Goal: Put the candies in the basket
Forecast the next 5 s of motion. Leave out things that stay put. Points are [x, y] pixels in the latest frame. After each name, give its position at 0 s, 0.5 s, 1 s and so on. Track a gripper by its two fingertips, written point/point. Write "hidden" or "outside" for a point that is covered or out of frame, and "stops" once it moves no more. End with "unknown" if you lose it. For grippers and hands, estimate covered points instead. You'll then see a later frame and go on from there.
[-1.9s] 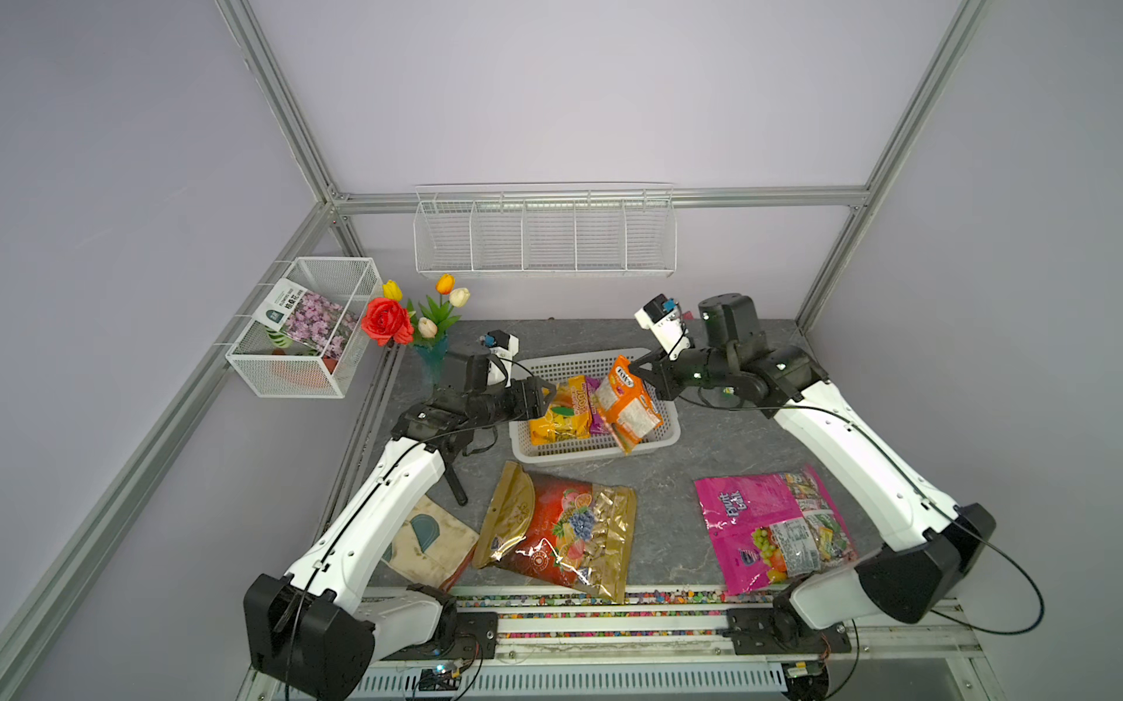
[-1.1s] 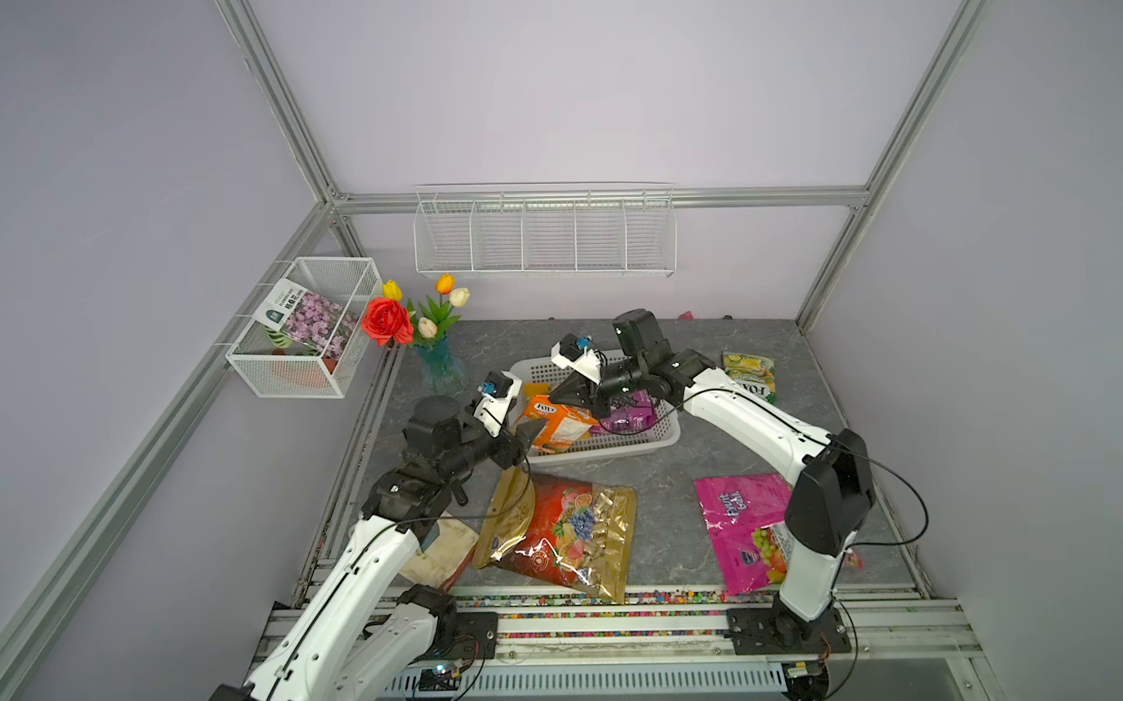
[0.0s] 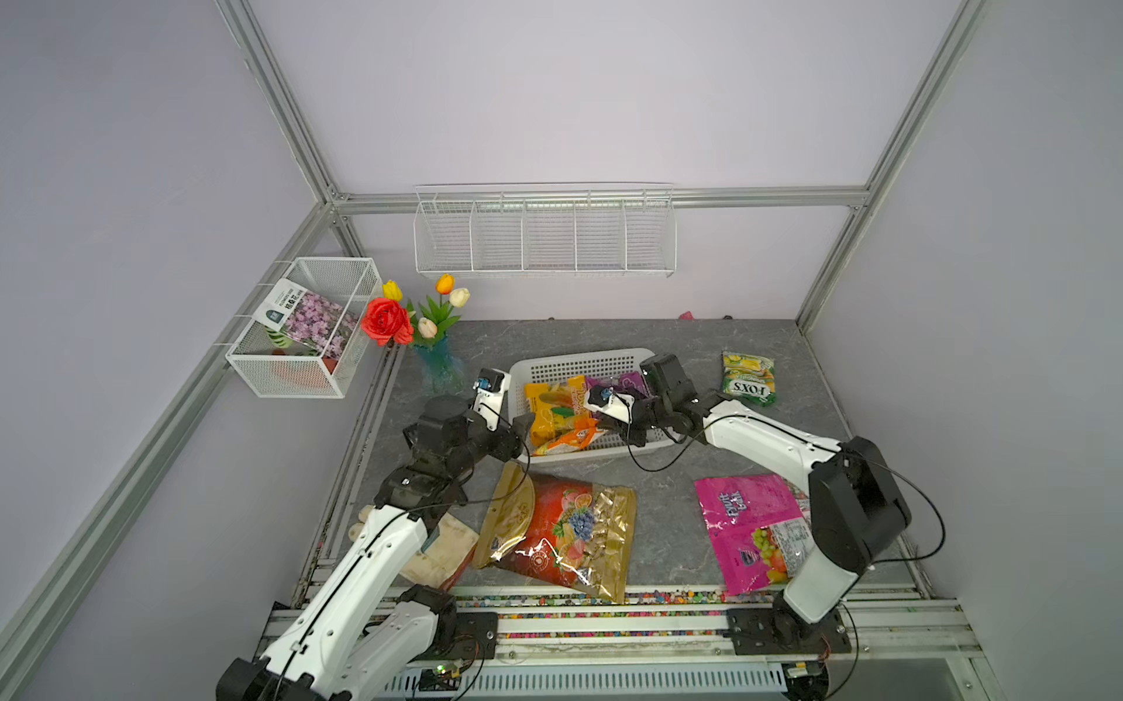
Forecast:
orange candy bag: [572, 431] [581, 436] [583, 436] [581, 435] [568, 440] [567, 449] [568, 459] stops
robot's left gripper: [502, 402]/[533, 415] [540, 415]/[559, 439] [567, 430]/[574, 452] [570, 435]/[571, 438] [571, 439]/[571, 442] [578, 428]/[586, 459] [575, 388]/[598, 430] [504, 366]/[552, 377] [496, 379]/[545, 387] [513, 377]/[560, 387] [530, 379]/[574, 393]
robot's right gripper: [597, 427]/[598, 421] [614, 437]/[615, 422] [613, 444]/[615, 423] [622, 435]/[626, 415] [652, 413]/[663, 400] [721, 374]/[750, 378] [774, 396]/[793, 411] [768, 399]/[779, 413] [766, 397]/[767, 398] [770, 369]/[771, 370] [738, 339]/[739, 340]

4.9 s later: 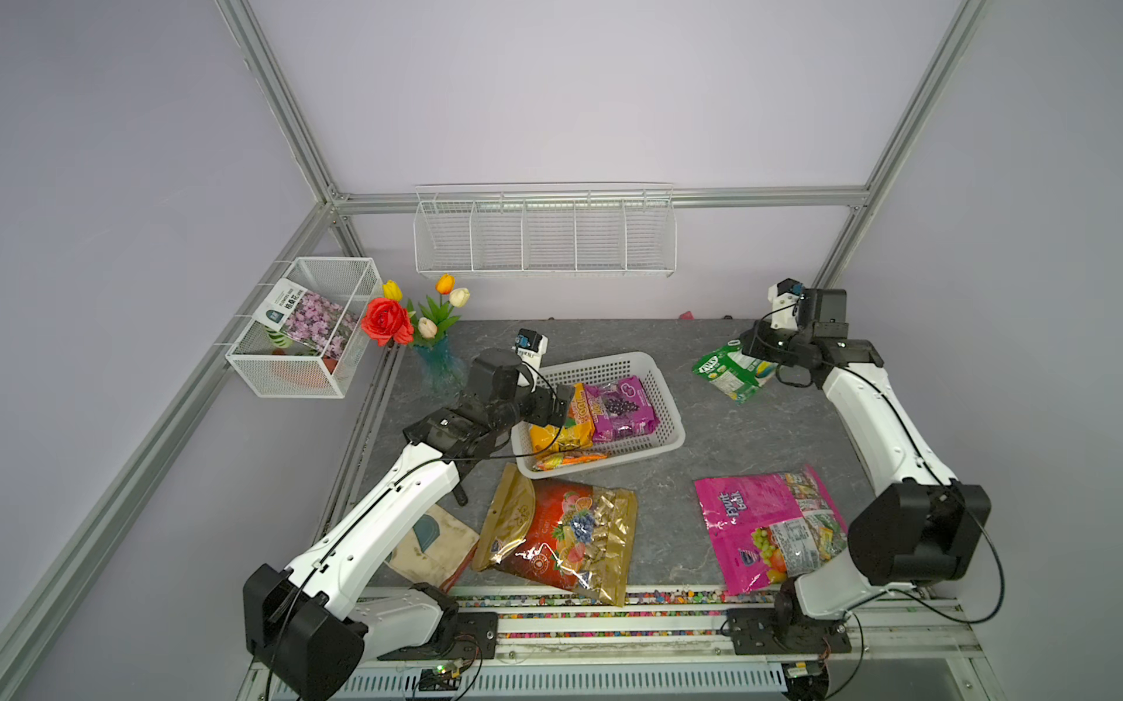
green and yellow candy bag: [733, 370] [710, 390] [671, 405] [655, 408] [649, 411] [631, 415] [602, 433] [603, 431] [604, 433] [600, 432] [609, 428]
robot's left gripper: [528, 378]/[573, 391] [545, 398]/[583, 415] [540, 403]/[579, 418] [529, 404]/[570, 416] [524, 411]/[565, 424] [523, 410]/[564, 422] [526, 411]/[566, 424] [543, 412]/[579, 426] [565, 409]/[587, 425] [575, 417]/[579, 420] [583, 418]/[585, 420]
robot's right gripper: [742, 337]/[742, 338] [724, 357]/[725, 357] [674, 382]/[675, 382] [627, 407]/[628, 408] [603, 426]/[603, 427] [590, 409]/[590, 410] [576, 423]/[588, 431] [605, 409]/[623, 398] [648, 435]/[658, 422] [637, 430]/[638, 429] [656, 413]/[657, 412]

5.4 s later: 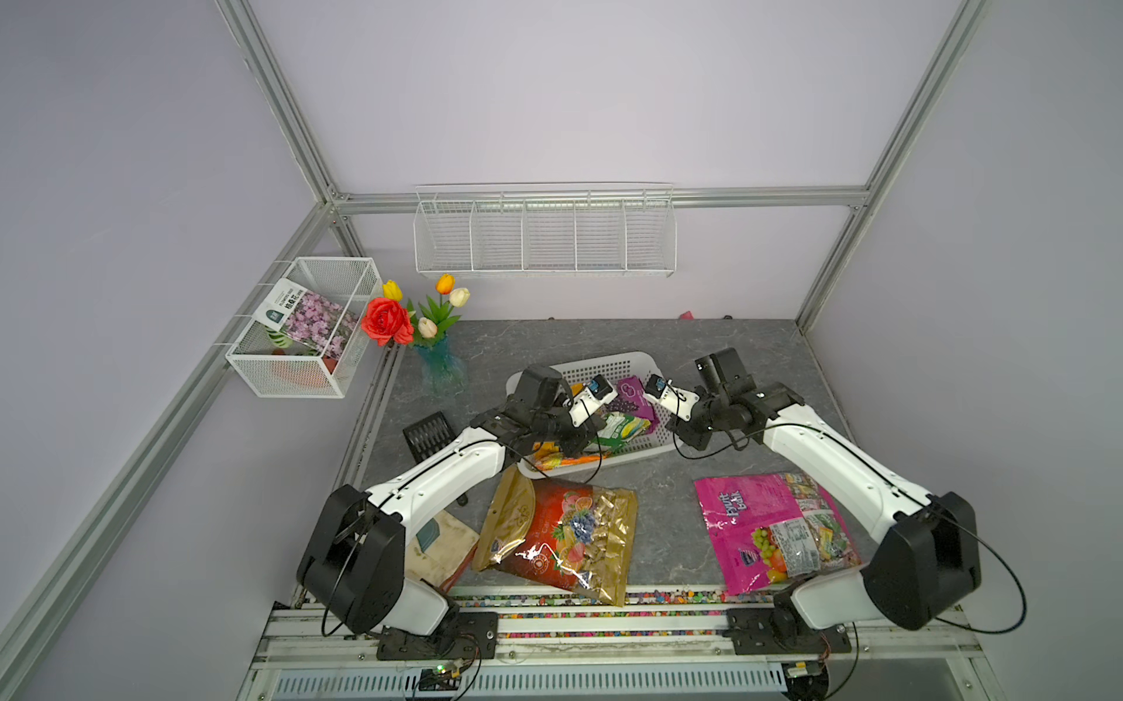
robot's left gripper: [603, 424]/[604, 425] [602, 428]/[602, 429] [595, 421]/[595, 422] [596, 422]/[596, 422] [606, 433]/[608, 436] [598, 427]/[607, 442] [584, 413]/[596, 427] [482, 409]/[528, 404] [487, 491]/[526, 471] [501, 512]/[537, 487] [503, 513]/[538, 489]
robot's right gripper: [667, 429]/[672, 419] [645, 440]/[648, 427] [644, 446]/[645, 440] [652, 435]/[652, 433] [671, 426]/[671, 424] [671, 424]/[671, 423] [675, 437]/[676, 421] [646, 438]/[673, 404] [624, 507]/[658, 513] [605, 518]/[621, 531] [602, 520]/[603, 520]

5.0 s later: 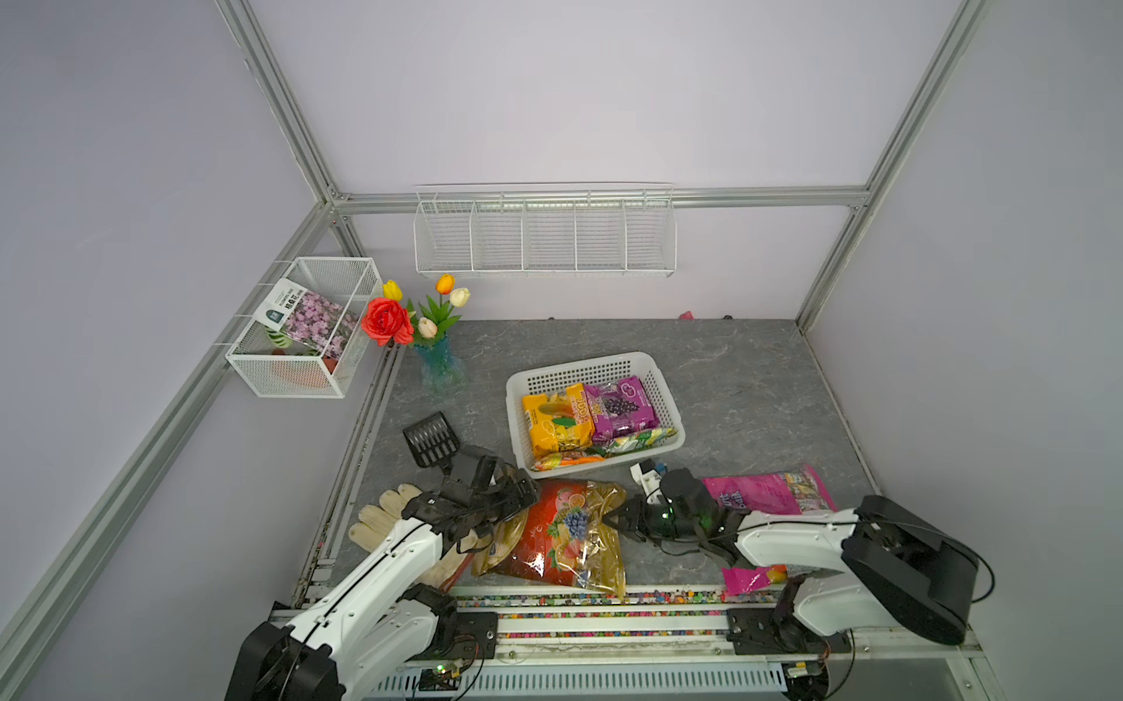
large gold and red candy bag: [555, 533] [572, 533] [619, 487] [584, 422] [536, 384] [540, 391] [564, 392] [552, 388] [519, 372] [508, 357] [547, 380]
robot's left gripper: [503, 513]/[538, 489] [480, 494]/[515, 468] [486, 483]/[523, 463] [506, 451]/[538, 434] [466, 449]/[498, 423] [481, 459]/[509, 431] [491, 458]/[519, 430] [488, 452]/[519, 428] [478, 442]/[510, 419] [488, 447]/[519, 424] [484, 452]/[517, 428]
robot's right gripper: [602, 520]/[603, 520] [606, 506]/[607, 505] [598, 454]/[599, 454] [571, 384]/[572, 384] [526, 338]/[527, 338] [539, 340]/[539, 340] [596, 345]/[597, 346] [555, 339]/[555, 339] [508, 324]/[508, 324] [513, 336]/[513, 336] [590, 356]/[590, 357]

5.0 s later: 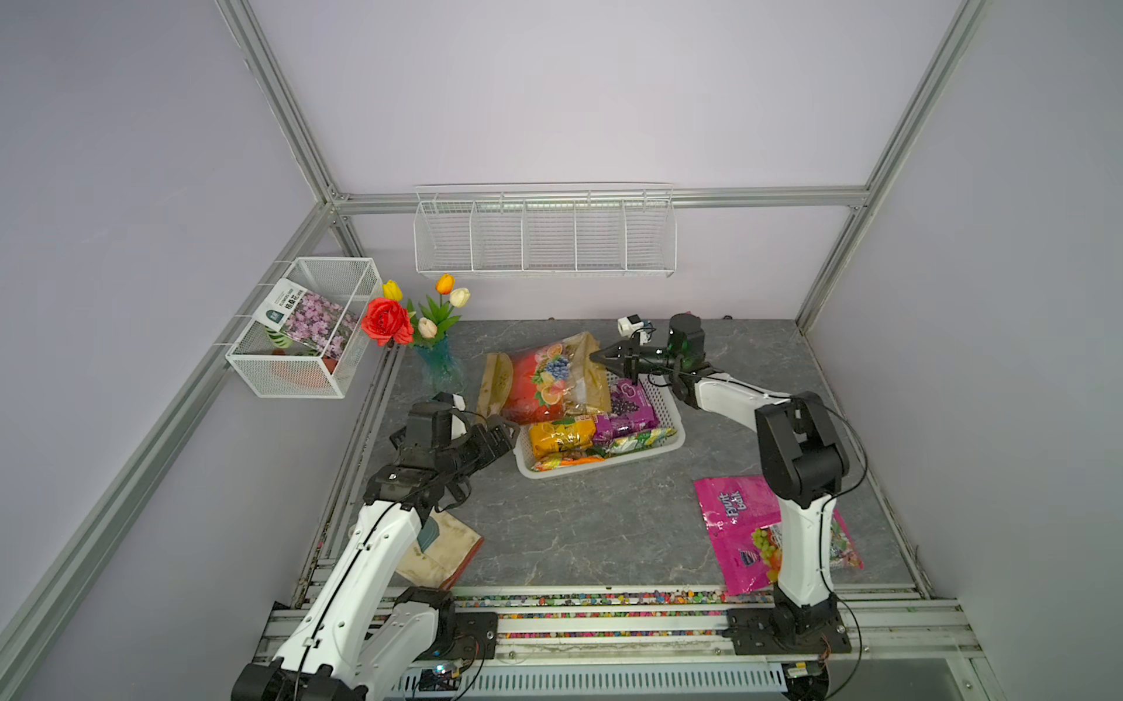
large gold and red candy bag: [547, 380] [570, 387] [581, 407] stops
robot's left gripper: [484, 452]/[517, 428] [488, 442]/[517, 420] [496, 414]/[519, 399] [509, 410]/[526, 401] [515, 406]/[536, 400] [532, 406]/[557, 406] [521, 423]/[552, 421] [513, 429]/[545, 426] stops
robot's right gripper: [590, 356]/[590, 357] [606, 368]/[607, 368] [619, 384]/[620, 384] [622, 384]/[622, 384] [637, 386]/[643, 388] [701, 415]/[721, 419] [689, 479]/[725, 477] [688, 494]/[719, 494] [708, 486]/[709, 487] [700, 491]/[728, 493] [703, 499]/[733, 498]

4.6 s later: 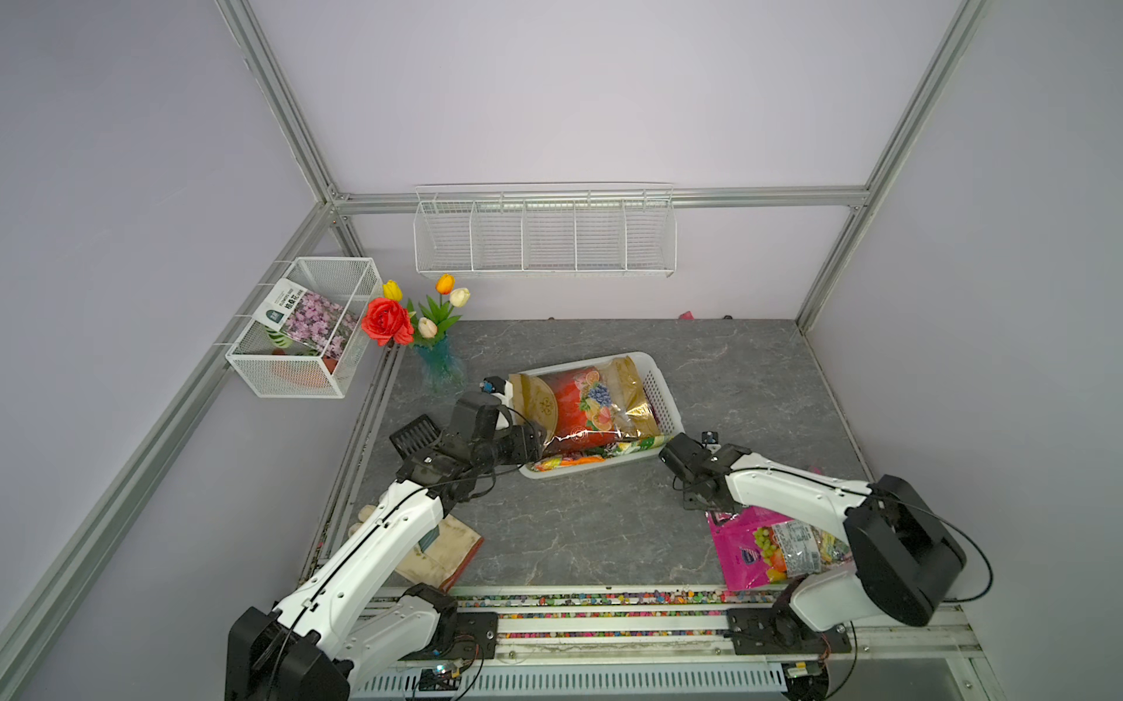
large pink candy bag: [776, 528] [778, 528] [779, 528] [774, 516] [748, 459] [720, 411] [683, 388] [642, 390] [597, 404] [599, 402] [597, 394]
robot's left gripper: [513, 435]/[545, 432] [513, 436]/[545, 434] [512, 438]/[544, 435] [514, 440]/[546, 437] [523, 415]/[555, 418] [521, 418]/[553, 421] [509, 418]/[544, 420] [505, 422]/[541, 424] [517, 427]/[550, 427] [530, 425]/[560, 420] [544, 414]/[571, 406]
robot's right gripper: [697, 496]/[728, 498] [707, 499]/[735, 498] [723, 500]/[728, 499] [730, 468]/[731, 468] [775, 422]/[777, 422] [747, 362]/[748, 362] [676, 346]/[677, 347] [602, 349]/[603, 349] [549, 376]/[550, 376] [547, 374]/[562, 376] [652, 363]/[670, 365]

